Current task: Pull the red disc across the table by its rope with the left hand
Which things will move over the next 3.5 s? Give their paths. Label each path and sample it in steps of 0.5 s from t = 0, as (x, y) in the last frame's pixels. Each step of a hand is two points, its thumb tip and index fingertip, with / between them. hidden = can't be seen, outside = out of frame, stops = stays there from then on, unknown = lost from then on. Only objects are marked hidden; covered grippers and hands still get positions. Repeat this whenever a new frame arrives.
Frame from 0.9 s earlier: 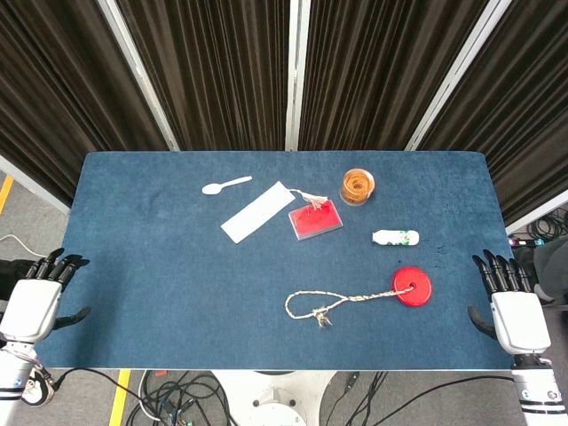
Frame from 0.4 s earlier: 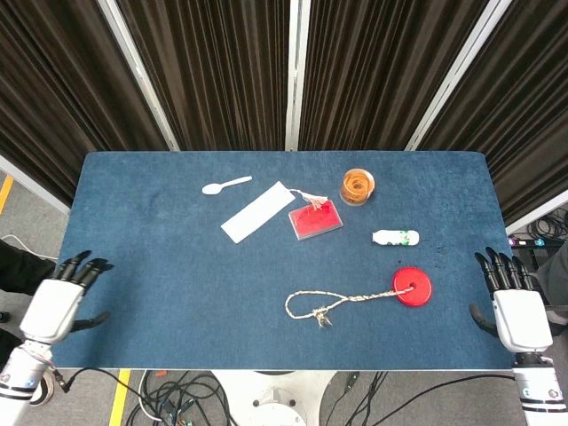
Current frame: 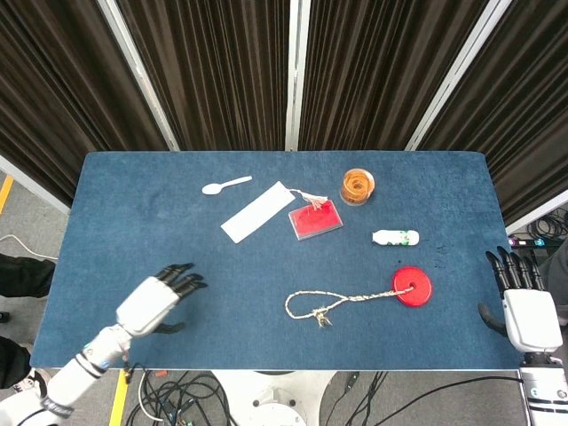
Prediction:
red disc: (412, 287) (412, 287) (412, 287) (402, 288) (392, 290) (345, 287) (218, 270) (177, 259)
braided rope with loop: (333, 303) (333, 303) (333, 303) (328, 303) (319, 300) (272, 280) (155, 242) (127, 242)
left robot hand: (185, 325)/(208, 285) (254, 338)/(286, 305) (271, 335)/(302, 306) (267, 332)/(298, 305) (262, 319)/(285, 299) (218, 281)/(229, 269) (105, 230)/(110, 215) (91, 236)/(96, 222)
right robot hand: (480, 304)/(486, 251) (497, 302)/(509, 250) (500, 301)/(514, 248) (502, 299)/(521, 249) (503, 298)/(525, 249) (499, 298)/(517, 248) (487, 299)/(499, 248) (485, 300)/(495, 249)

